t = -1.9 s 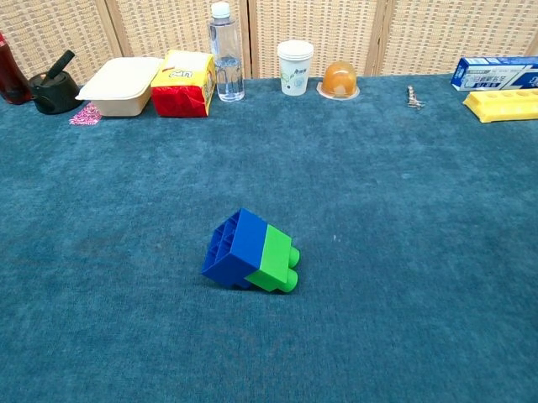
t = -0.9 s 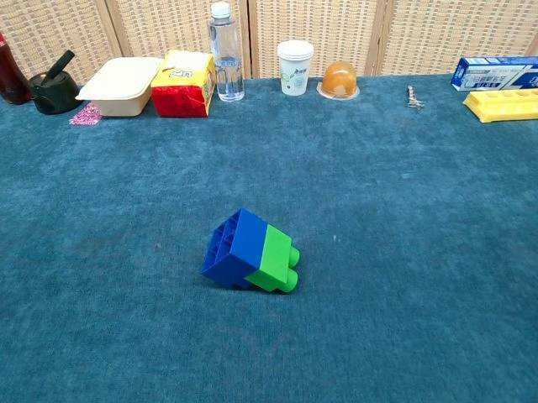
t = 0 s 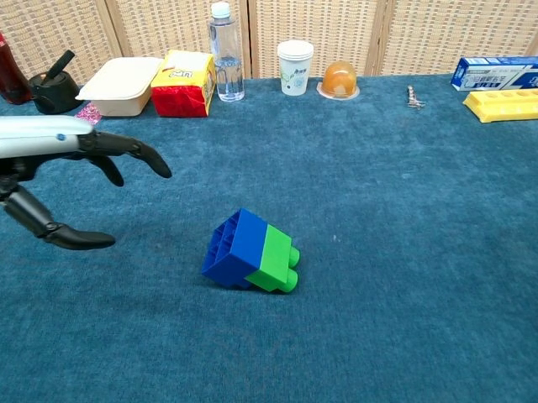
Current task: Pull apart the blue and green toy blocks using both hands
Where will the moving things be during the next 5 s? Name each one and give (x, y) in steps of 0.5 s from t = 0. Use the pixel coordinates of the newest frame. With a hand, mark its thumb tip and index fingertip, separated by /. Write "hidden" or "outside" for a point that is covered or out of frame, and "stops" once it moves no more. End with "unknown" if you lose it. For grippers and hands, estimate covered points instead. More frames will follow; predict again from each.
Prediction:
blue toy block: (235, 249) (235, 249) (235, 249) (239, 246) (251, 218) (269, 161) (314, 141) (365, 125) (411, 119) (442, 116) (463, 115)
green toy block: (273, 259) (273, 259) (273, 259) (276, 256) (288, 227) (313, 166) (364, 141) (420, 121) (469, 112) (504, 104) (525, 97)
left robot hand: (113, 241)/(170, 175) (177, 248)/(224, 192) (215, 260)/(256, 207) (238, 263)/(270, 215) (253, 235)/(273, 190) (274, 172)/(290, 128) (324, 140)/(329, 105) (379, 115)/(370, 91) (427, 106)/(409, 88) (461, 100)/(437, 86) (485, 97)/(456, 87)
right robot hand: outside outside outside outside outside outside outside (528, 154)/(523, 97) (518, 148)/(515, 90) (509, 133)/(507, 77) (516, 128)/(506, 78)

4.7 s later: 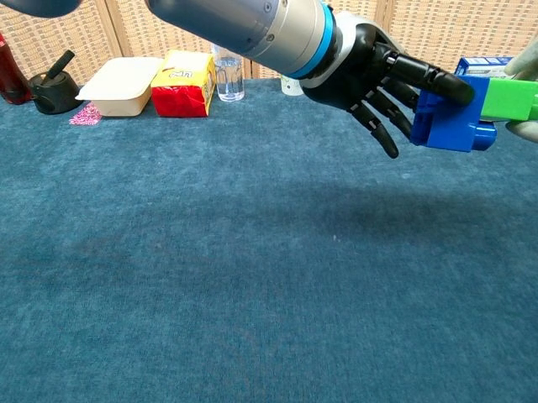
blue toy block: (452, 113) (466, 115) (466, 117) (460, 121) (456, 120) (417, 116) (356, 107) (309, 108) (290, 118) (280, 145) (280, 182)
green toy block: (514, 100) (528, 96) (527, 97) (523, 99) (521, 99) (526, 112) (517, 154) (501, 204) (516, 221) (513, 265) (512, 268)
left robot hand: (472, 96)/(446, 85) (490, 98)/(460, 88) (491, 101)/(460, 89) (481, 105)/(454, 92) (476, 103)/(449, 91) (432, 102)/(412, 86) (364, 93)/(359, 75) (314, 103)/(318, 75) (293, 120)/(302, 85) (282, 154)/(295, 114) (287, 193)/(302, 149)
right robot hand: (507, 126)/(506, 71) (518, 130)/(506, 80) (517, 131)/(507, 81) (513, 127)/(514, 83) (518, 124)/(522, 81) outside (523, 175)/(525, 133) (502, 221)/(499, 184) (518, 216)/(499, 167) (536, 164)/(530, 121) outside

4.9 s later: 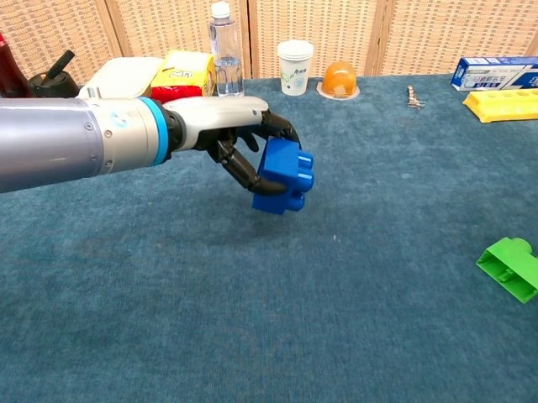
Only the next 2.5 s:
blue toy block: (282, 176) (270, 203) (265, 214) stops
left robot hand: (285, 189)/(300, 149) (294, 209)/(310, 148) (266, 186)/(280, 113) (167, 150)/(179, 64) outside outside

